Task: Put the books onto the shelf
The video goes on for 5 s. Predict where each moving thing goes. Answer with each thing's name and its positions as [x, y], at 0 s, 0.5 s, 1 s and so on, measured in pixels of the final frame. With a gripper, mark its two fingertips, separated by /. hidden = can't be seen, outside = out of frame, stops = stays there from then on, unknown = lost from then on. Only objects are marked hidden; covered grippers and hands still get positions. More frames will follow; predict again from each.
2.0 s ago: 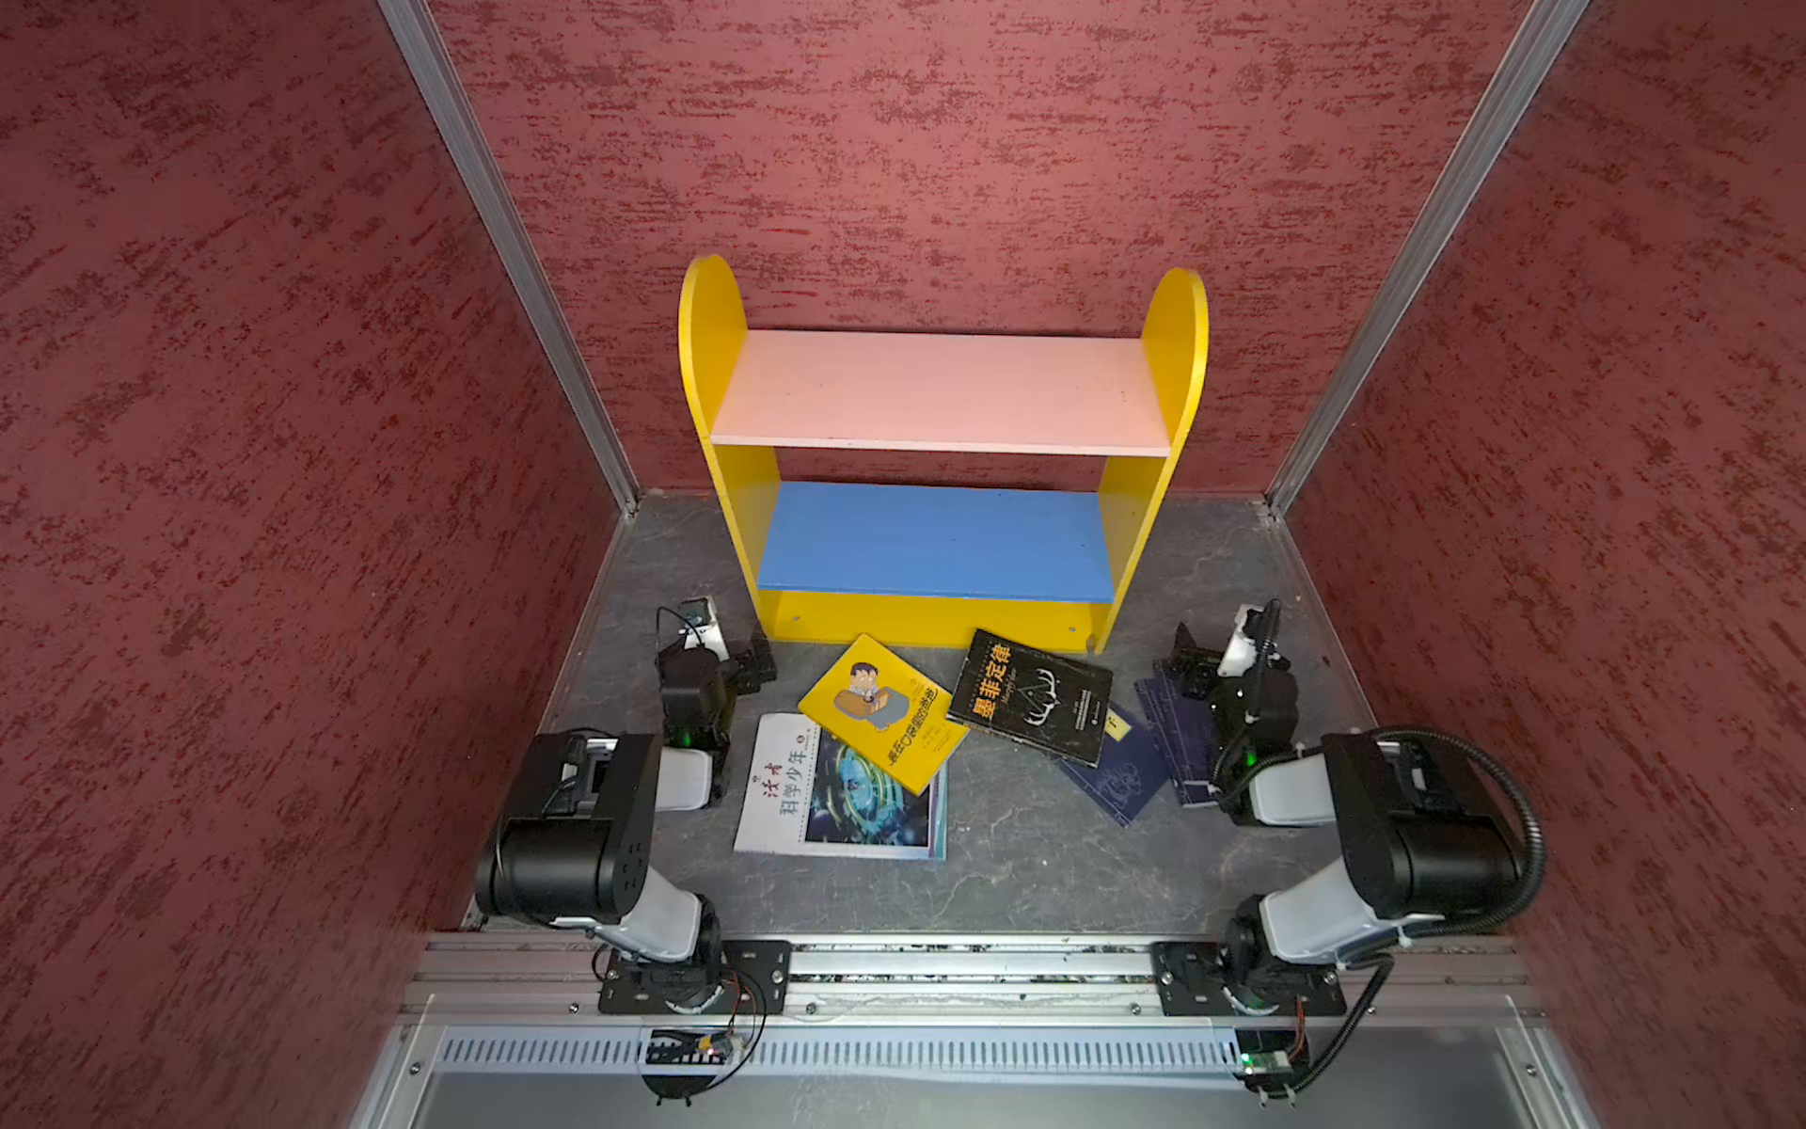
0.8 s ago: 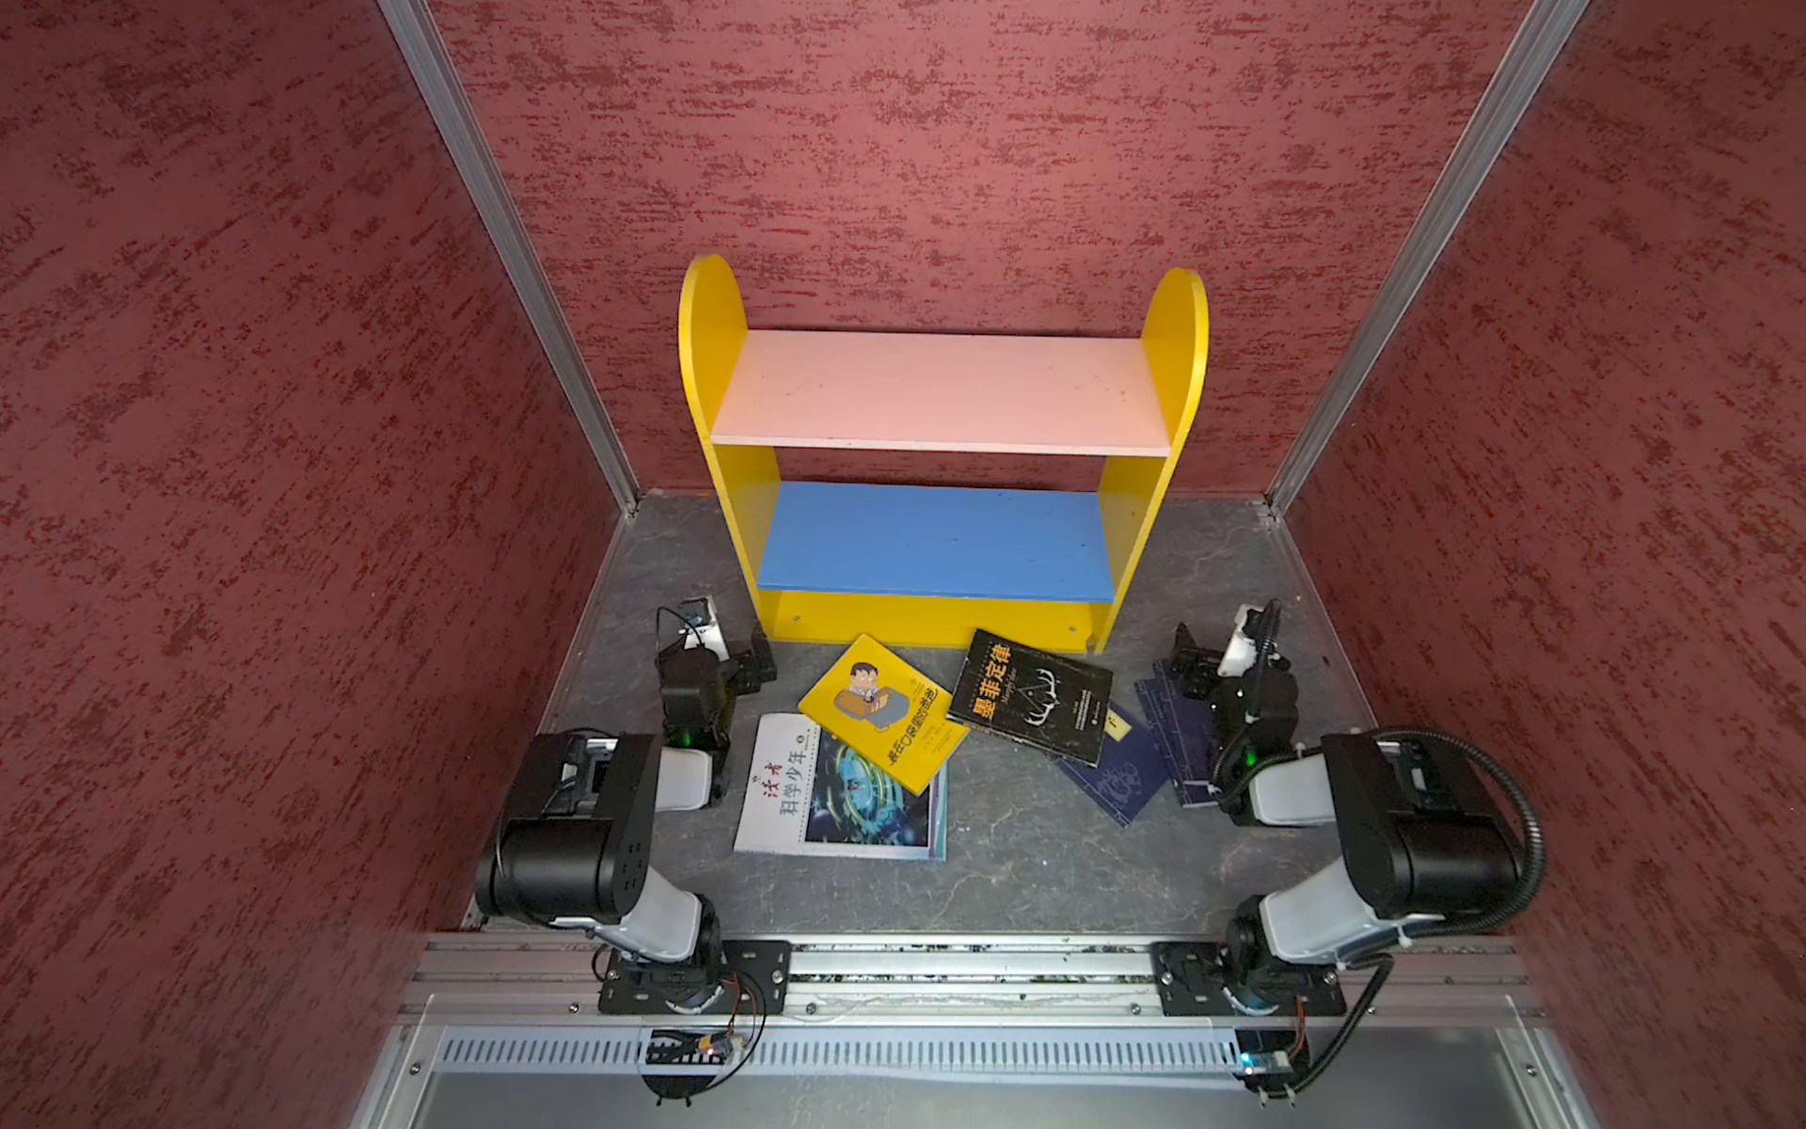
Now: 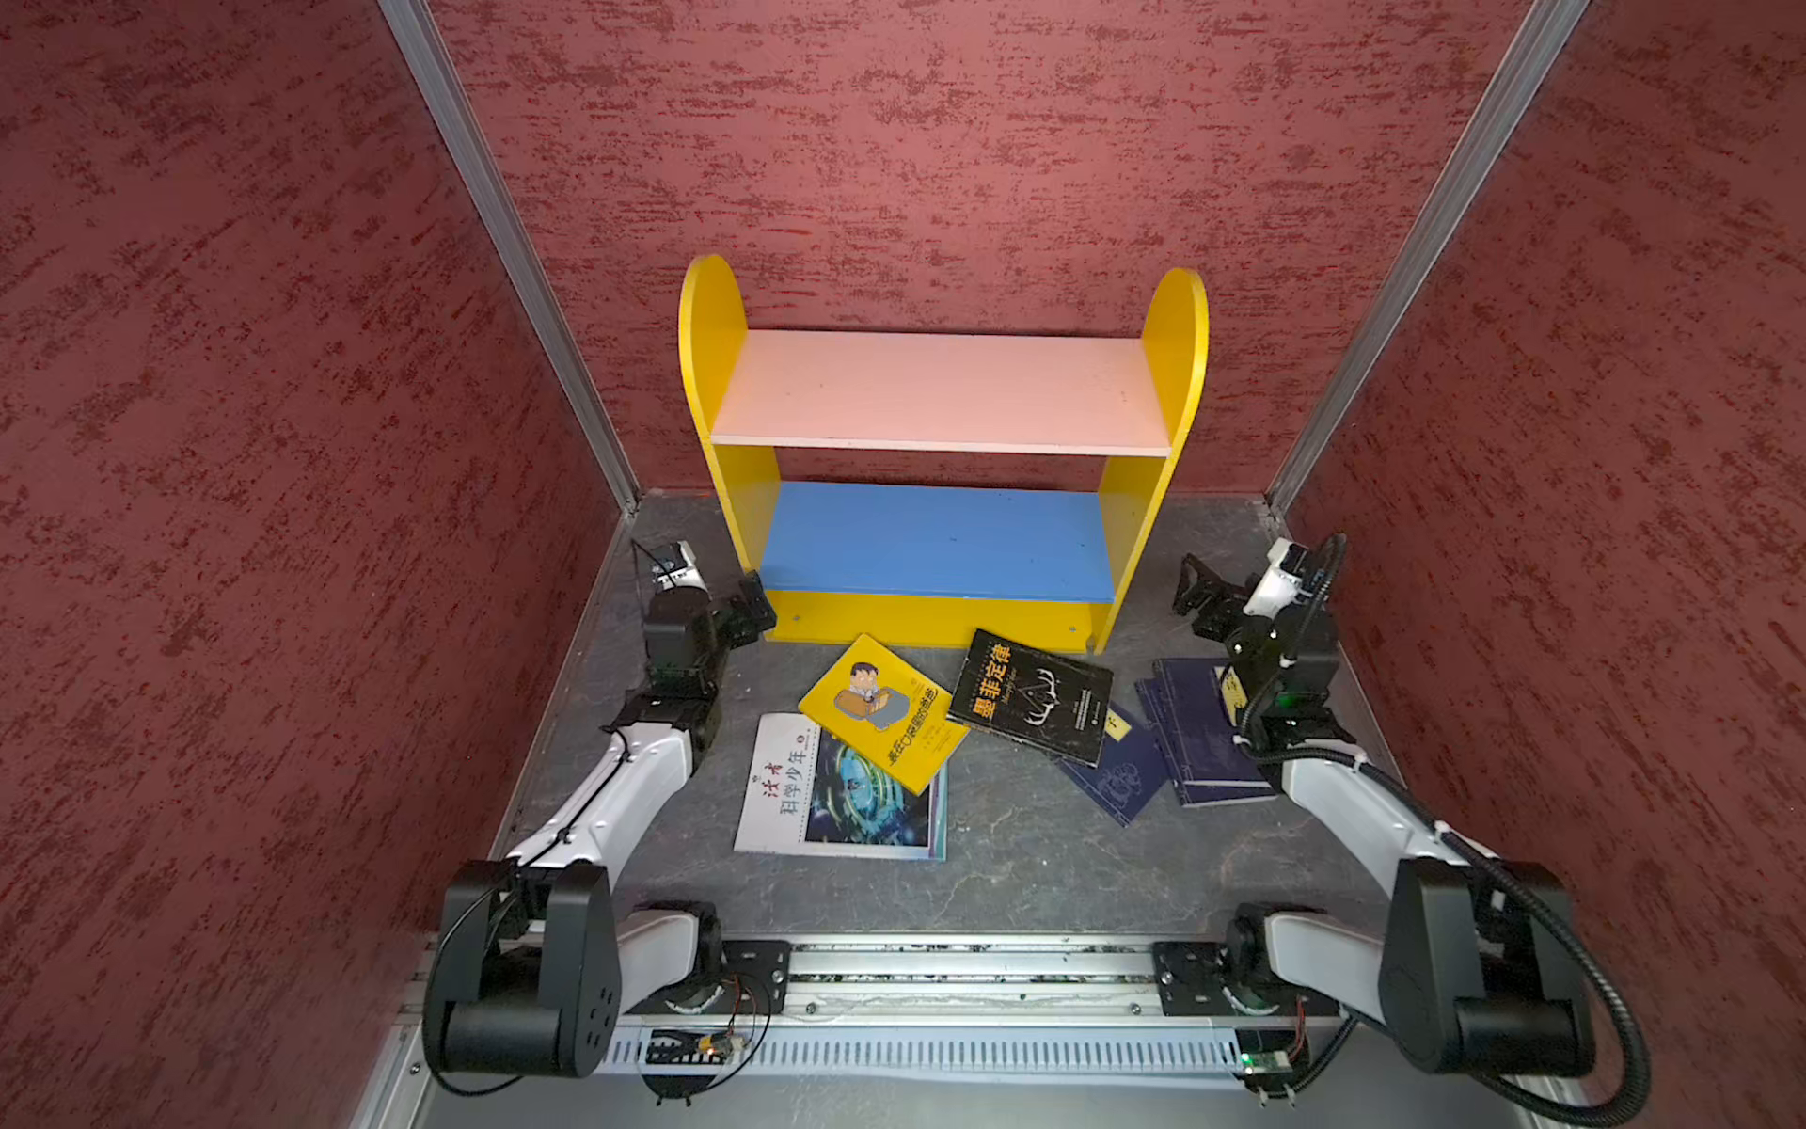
yellow book with cartoon: [886, 708] [886, 708] [886, 708] [886, 708] [886, 708] [886, 708] [887, 708] [888, 706] [880, 700] [859, 685] [842, 660]
robot's left gripper: [691, 599]/[757, 575] [798, 626]/[852, 590] [837, 604]/[885, 574] [783, 606]/[821, 559] [784, 679]/[818, 625] [842, 775]/[883, 719] [854, 765]/[877, 705] [882, 738]/[898, 696] [881, 721]/[889, 704] [872, 716]/[876, 708] [832, 678]/[835, 671]
robot's right gripper: [1183, 558]/[1241, 577] [1086, 542]/[1116, 573] [1041, 511]/[1066, 534] [1023, 533]/[1062, 562] [939, 604]/[994, 610] [915, 660]/[964, 648] [903, 685]/[949, 670] [888, 693]/[928, 679] [885, 693]/[924, 683] [879, 675]/[918, 668] [892, 589]/[935, 581]

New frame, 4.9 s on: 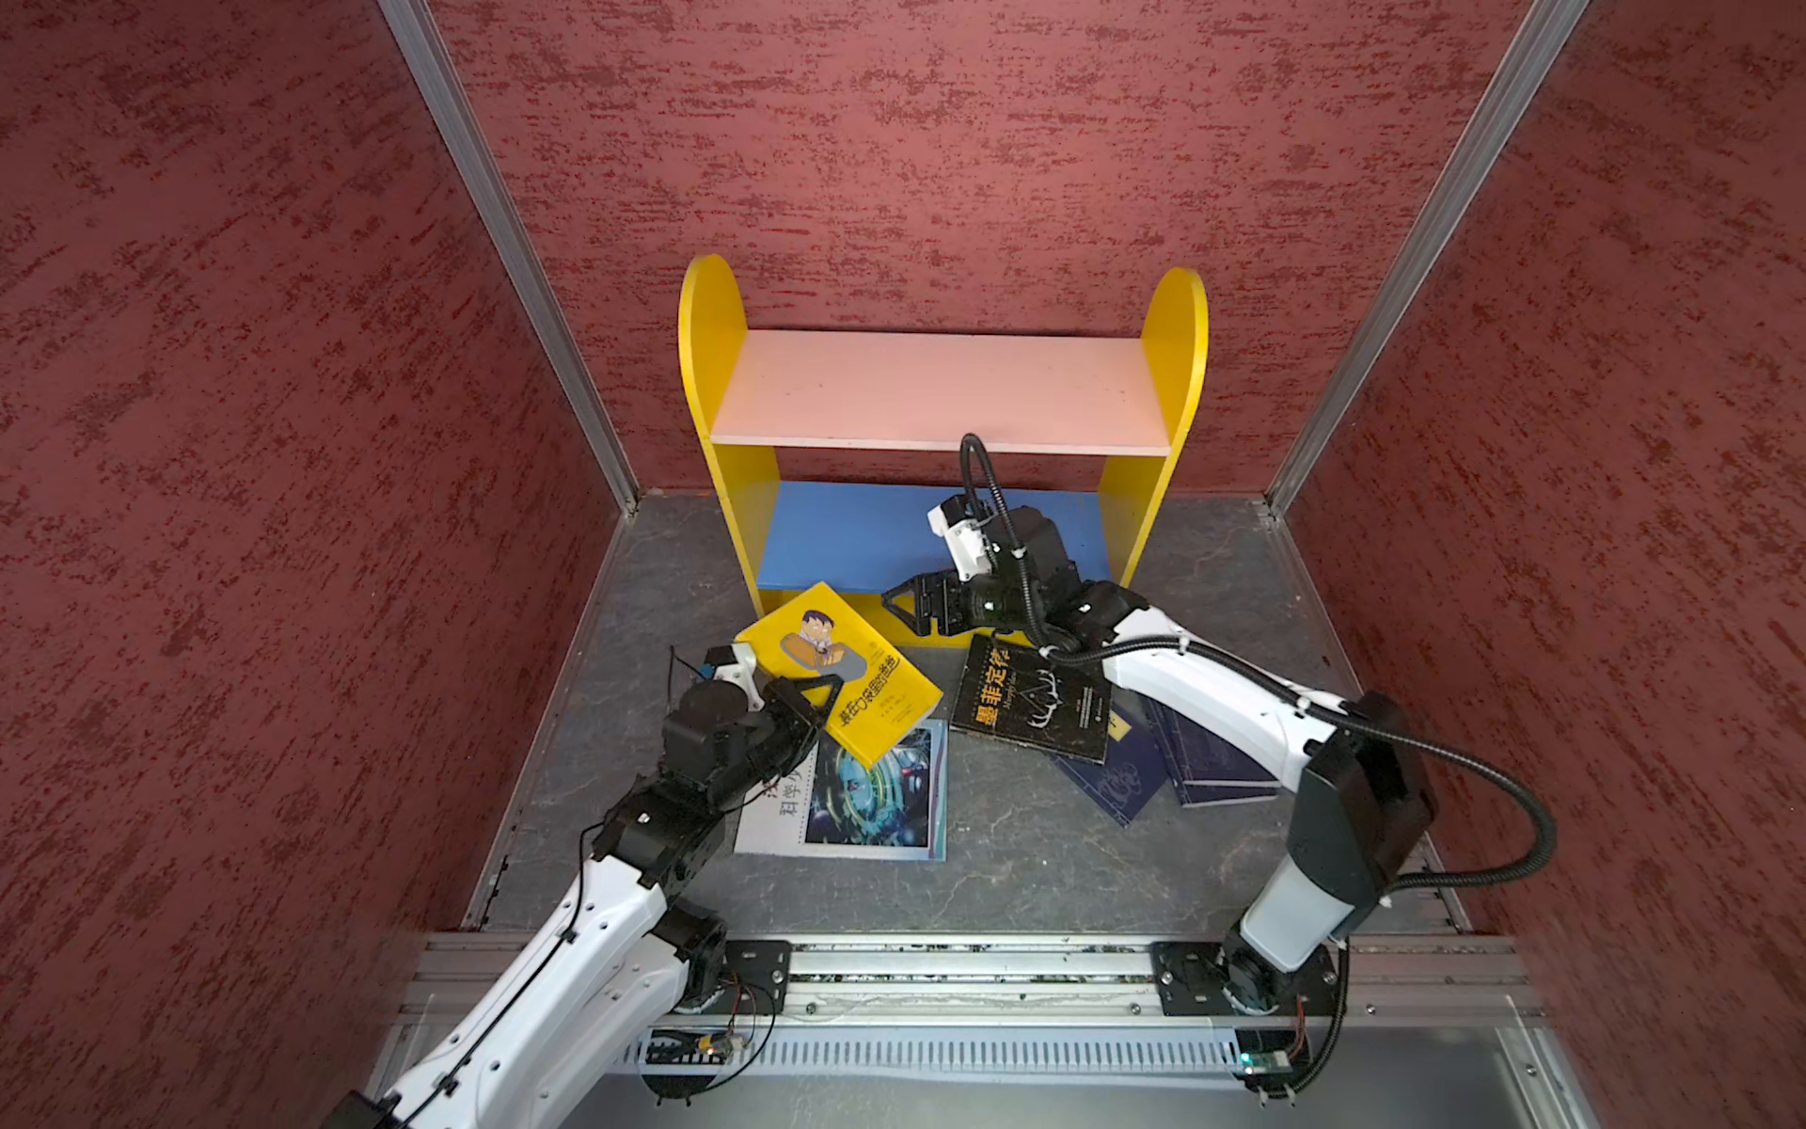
yellow book with cartoon: [841, 672] [847, 587] [855, 531] [858, 523] [855, 517] [857, 534] [873, 541] [866, 535] [853, 537] stops
robot's left gripper: [836, 687]/[839, 680] [845, 601]/[848, 594] [858, 548]/[860, 542] [864, 542]/[866, 535] [861, 534]/[861, 526] [854, 545]/[853, 521] [775, 610]/[780, 556] [737, 640]/[762, 583] [720, 647]/[749, 591] [704, 644]/[733, 588] [705, 623]/[739, 574]
robot's right gripper: [886, 599]/[929, 590] [956, 560]/[991, 574] [941, 571]/[961, 595] [916, 559]/[923, 577] [913, 547]/[914, 558] [912, 553]/[913, 558] [924, 565]/[926, 569] [911, 553]/[914, 557] [905, 561]/[908, 565] stops

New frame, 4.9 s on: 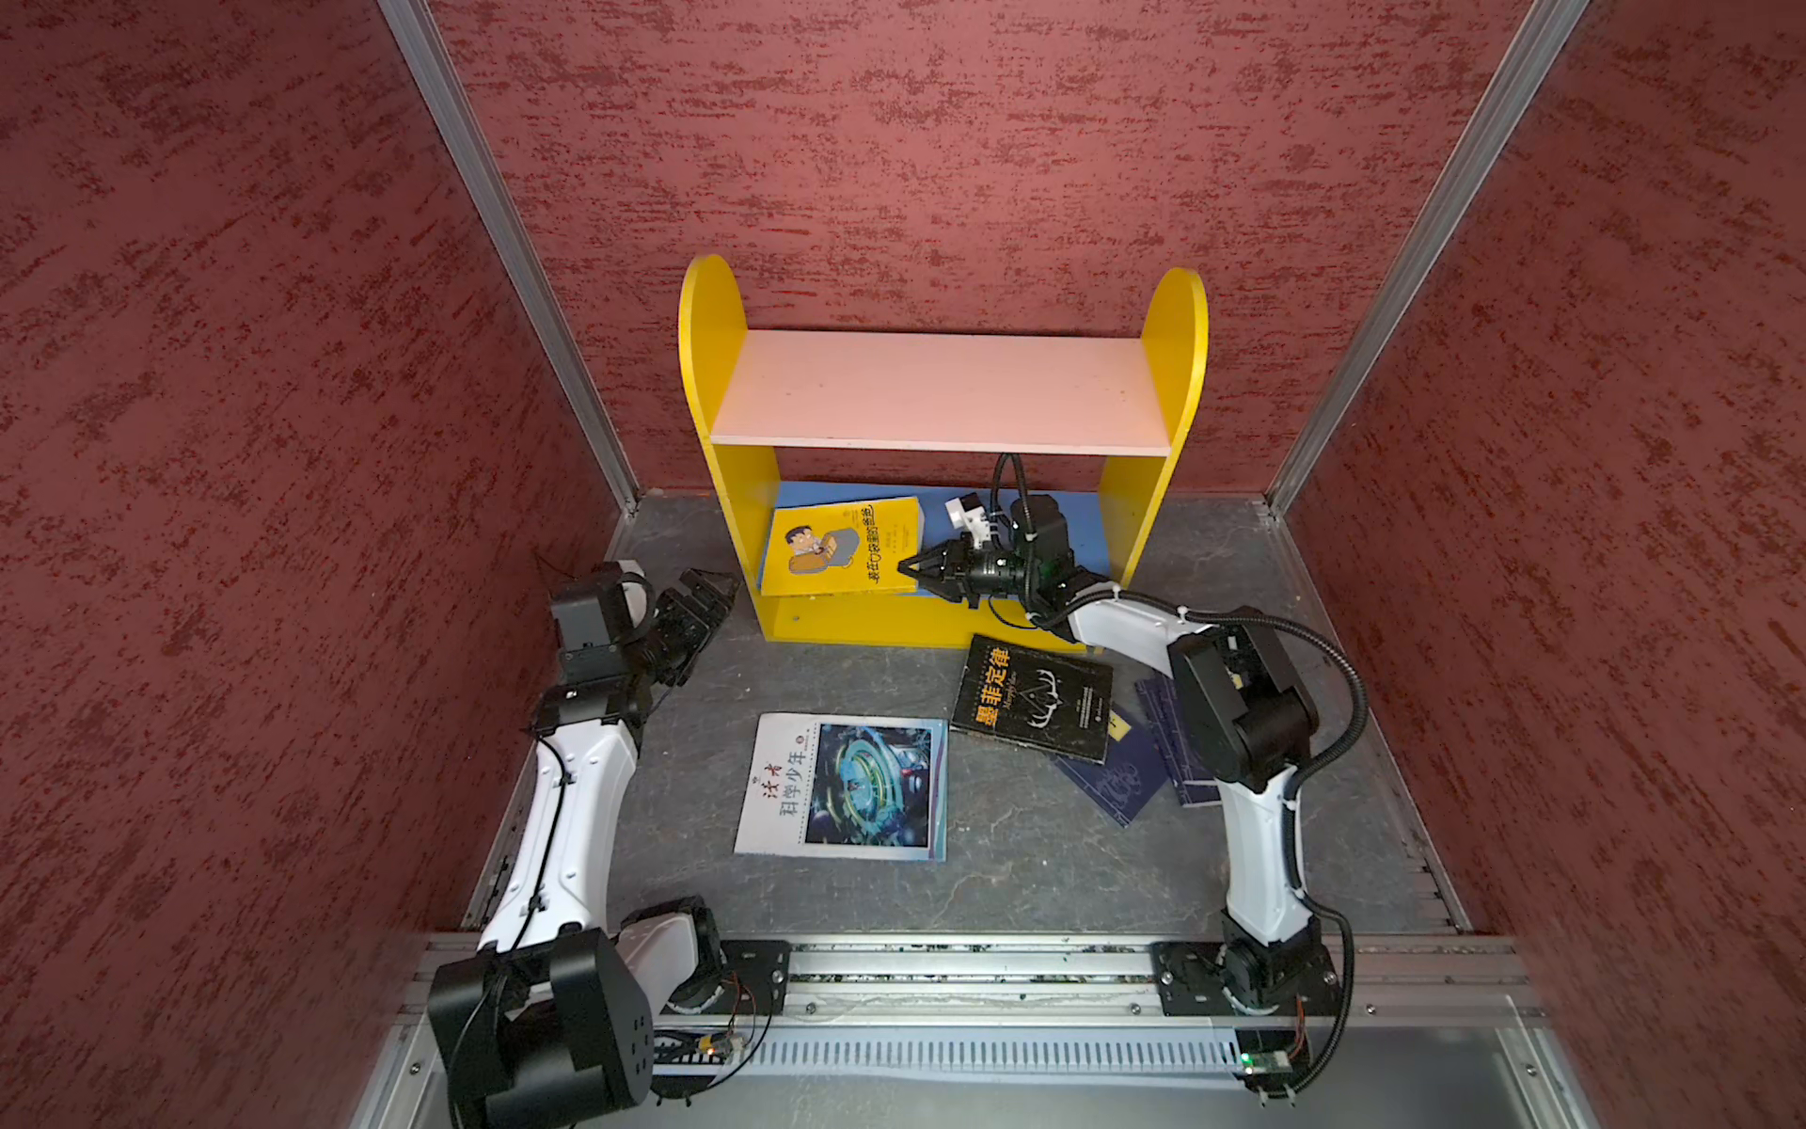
robot's left gripper: [704, 630]/[737, 579] [706, 621]/[740, 574] [708, 619]/[740, 572] [713, 615]/[744, 568] [721, 607]/[755, 562] stops

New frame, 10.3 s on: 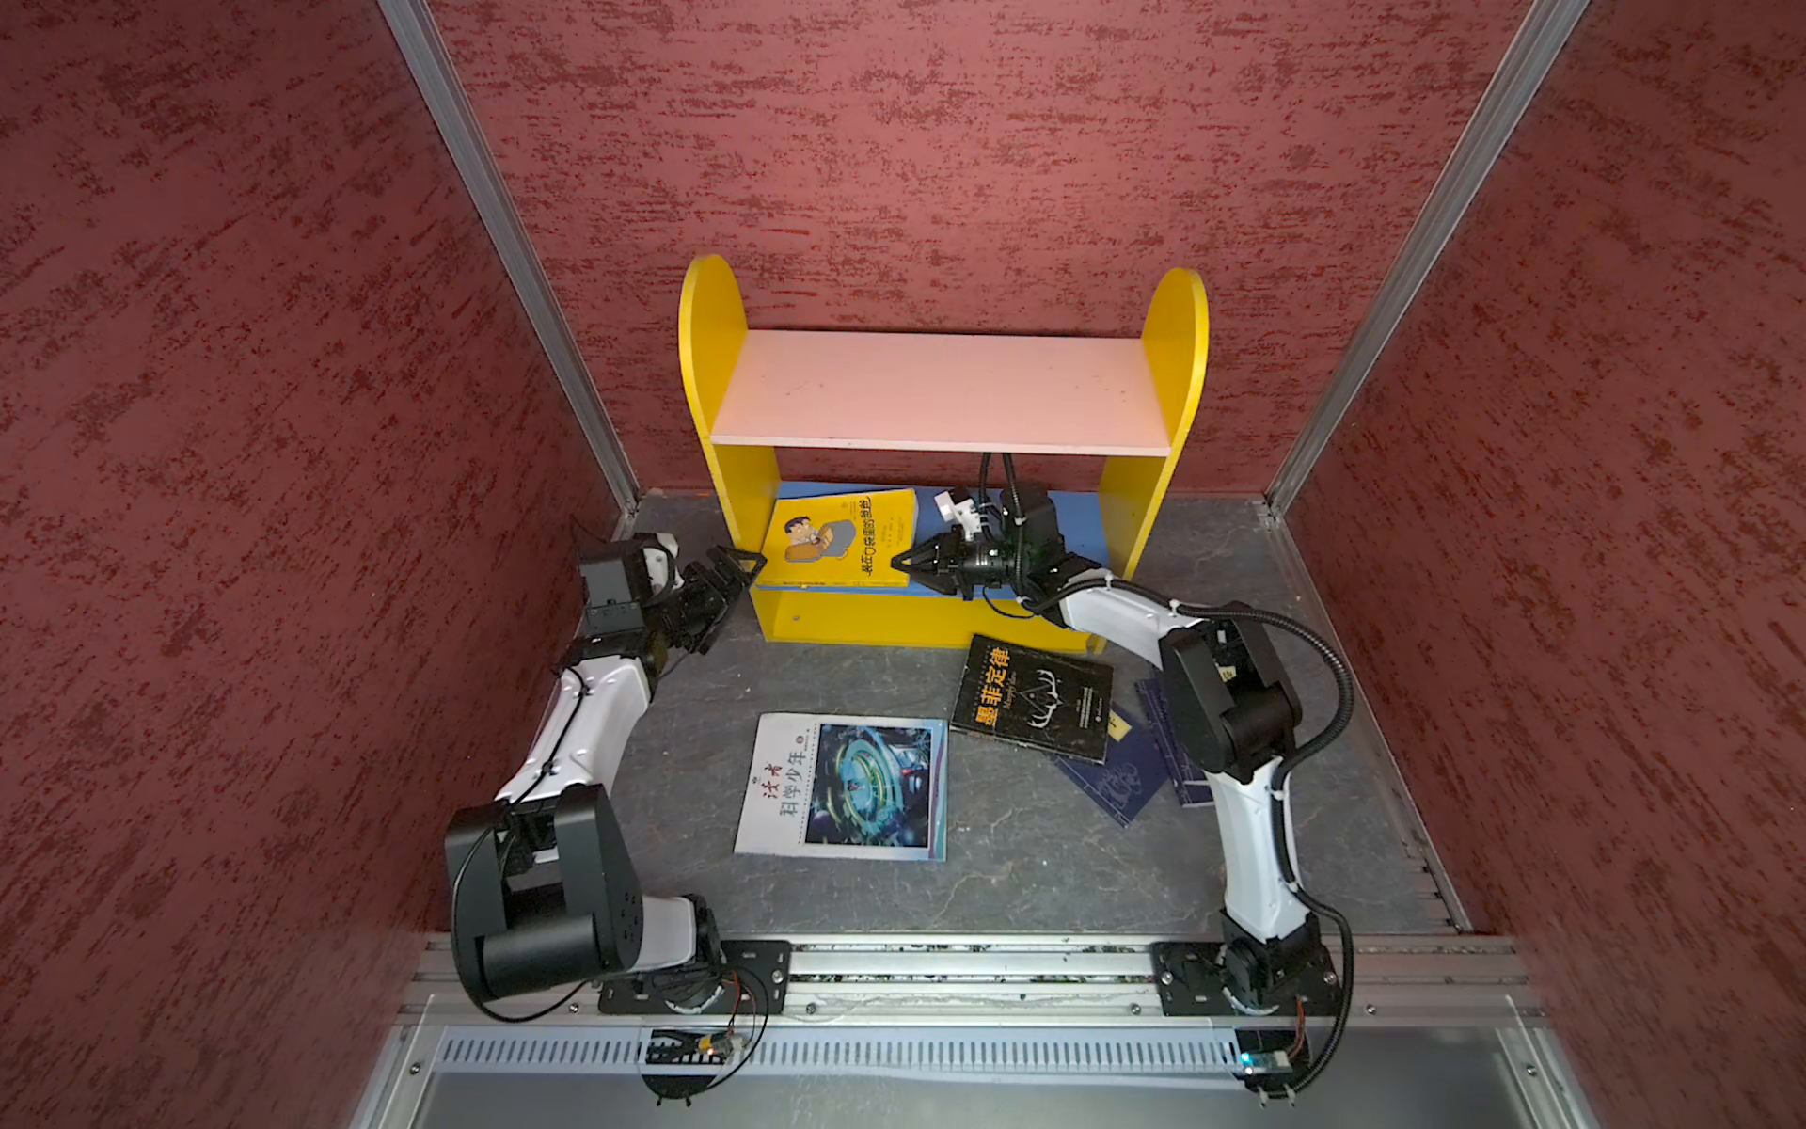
robot's left gripper: [733, 605]/[763, 559] [733, 605]/[763, 559] [733, 606]/[763, 559] [734, 603]/[763, 556] [734, 603]/[763, 556] [734, 603]/[763, 556] [734, 603]/[763, 556] [734, 607]/[763, 561] [735, 608]/[764, 562] [780, 612]/[814, 573] [846, 648]/[896, 632]
robot's right gripper: [895, 564]/[897, 568] [895, 562]/[897, 566] [895, 561]/[898, 566] [900, 550]/[912, 562] [905, 553]/[915, 561] [902, 561]/[910, 566] [897, 564]/[908, 570] [895, 554]/[919, 566] [930, 573]/[963, 585] [976, 629]/[1016, 644] [1040, 680]/[1093, 707]

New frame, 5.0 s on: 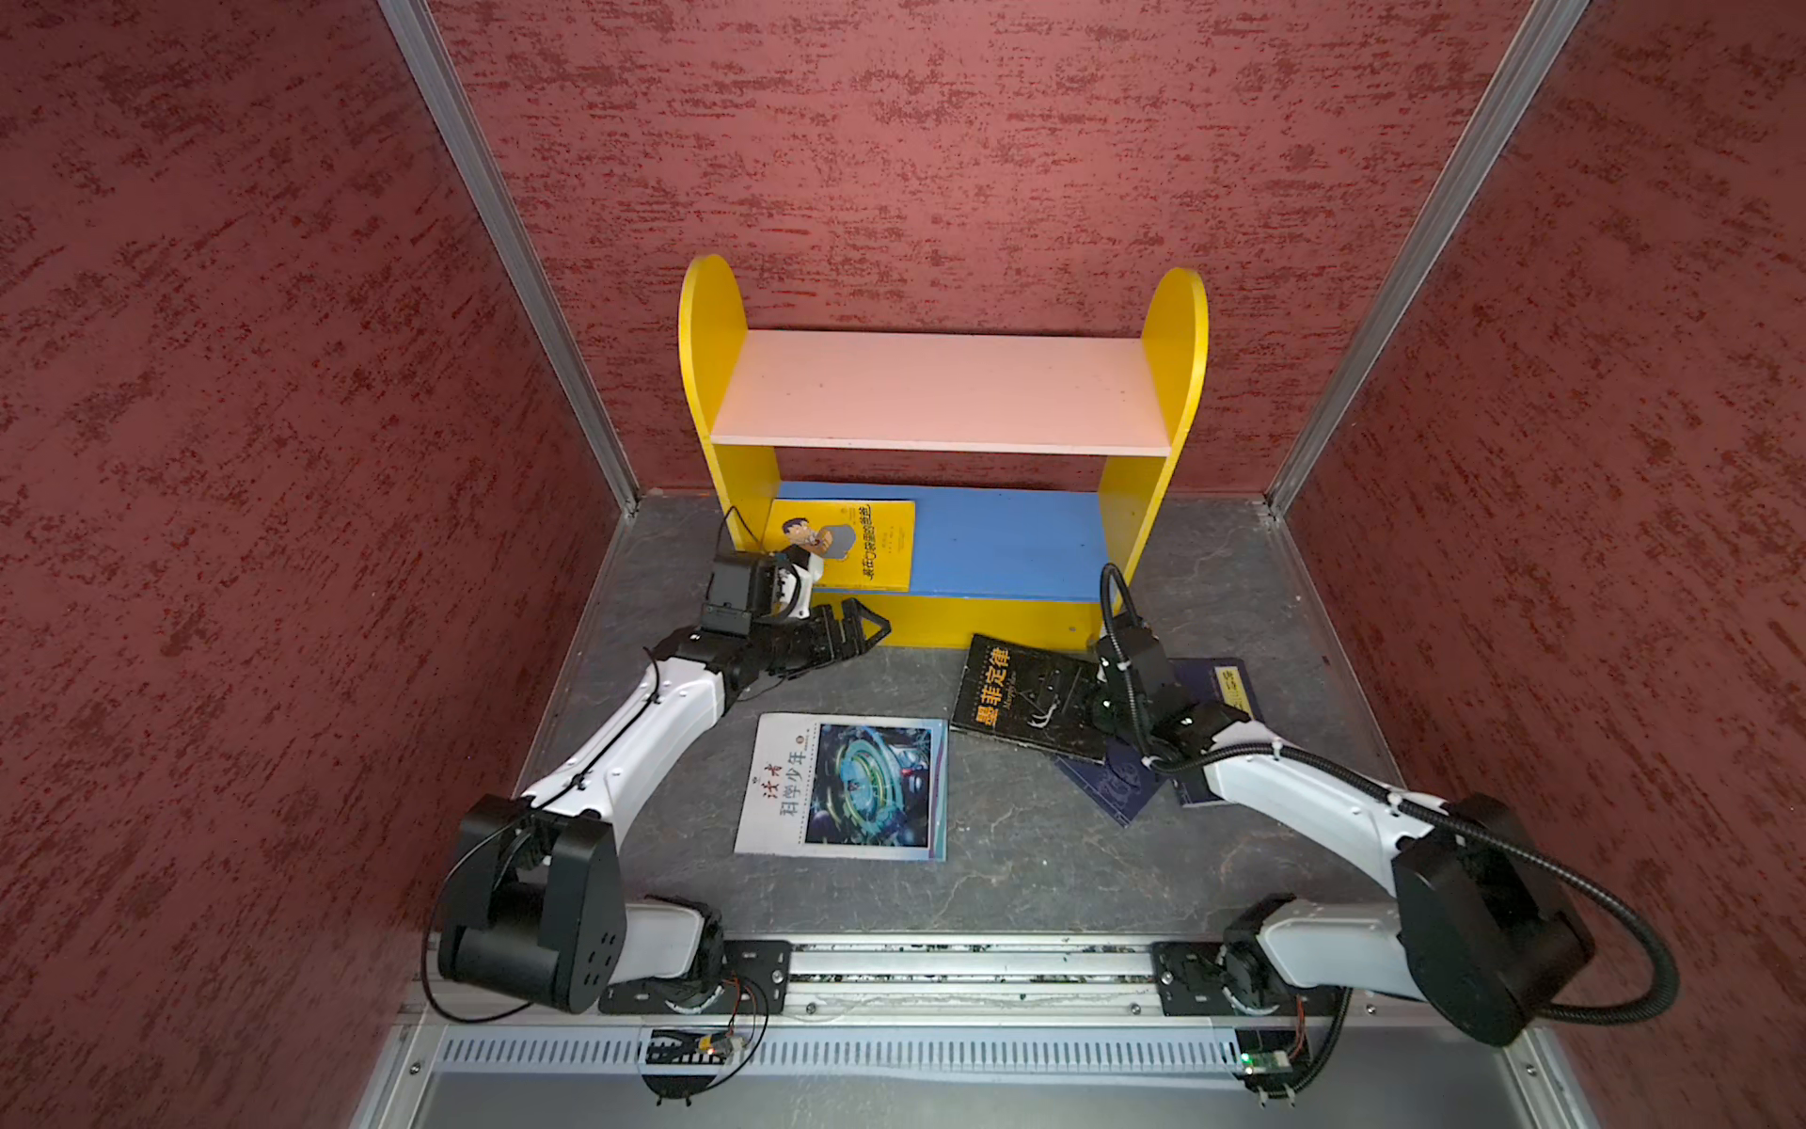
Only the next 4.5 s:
black book: [1030, 694] [1030, 694] [1019, 694] [1007, 694] [1009, 690] [1017, 677] [1020, 656] [1012, 626] [977, 596] [923, 579]
robot's left gripper: [839, 646]/[889, 628] [925, 665]/[980, 670] [931, 687]/[987, 694] [931, 695]/[985, 703] [939, 697]/[991, 704] [941, 695]/[994, 698] [901, 612]/[953, 605] [848, 612]/[892, 586] [802, 603]/[833, 564] [782, 600]/[808, 558]
robot's right gripper: [1033, 678]/[1087, 703] [1075, 692]/[1123, 729] [1051, 675]/[1090, 706] [1037, 672]/[1064, 700] [1036, 671]/[1044, 696] [1047, 677]/[1051, 683] [1056, 644]/[1059, 649] [1051, 612]/[1053, 619] [983, 569]/[983, 576] [954, 547]/[955, 553]

